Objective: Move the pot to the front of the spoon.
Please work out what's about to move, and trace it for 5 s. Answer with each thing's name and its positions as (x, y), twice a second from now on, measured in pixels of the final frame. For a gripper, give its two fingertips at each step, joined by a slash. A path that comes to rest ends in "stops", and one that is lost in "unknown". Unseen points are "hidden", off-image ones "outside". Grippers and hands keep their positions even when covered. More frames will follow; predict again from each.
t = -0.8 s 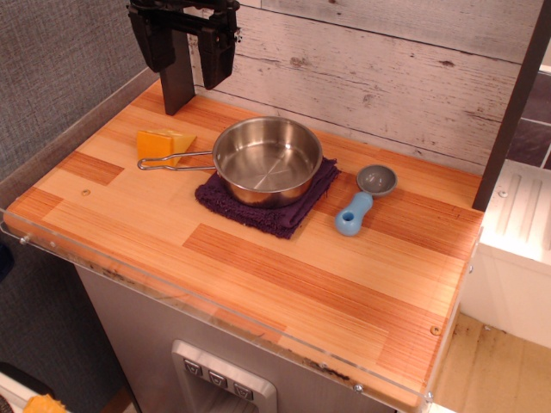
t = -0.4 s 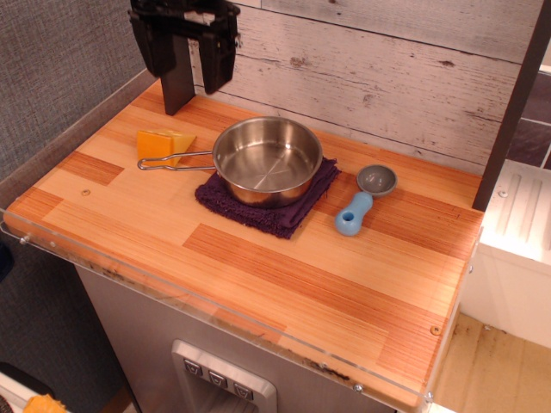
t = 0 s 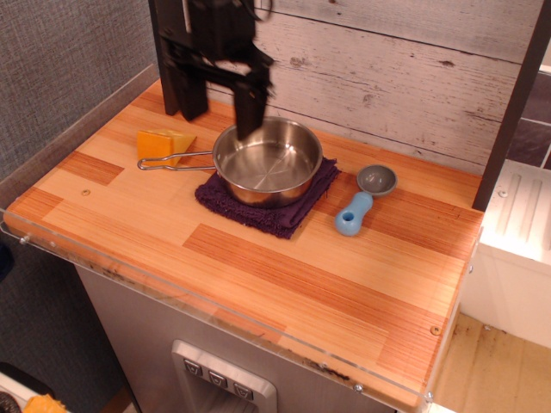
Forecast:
steel pot with wire handle: (263, 162) (263, 162) (263, 162) (264, 163) (266, 166) (268, 170) (270, 174) (308, 234) (304, 255) (309, 263) (319, 267)
black robot gripper: (195, 118)/(247, 136) (243, 148)/(294, 172) (258, 169)/(301, 191) (272, 185)/(306, 205) (277, 179)/(304, 196) (283, 174)/(302, 186) (289, 169)/(300, 177) (327, 240)/(338, 253) (323, 270)/(334, 286) (308, 265)/(328, 293) (271, 220)/(305, 257)

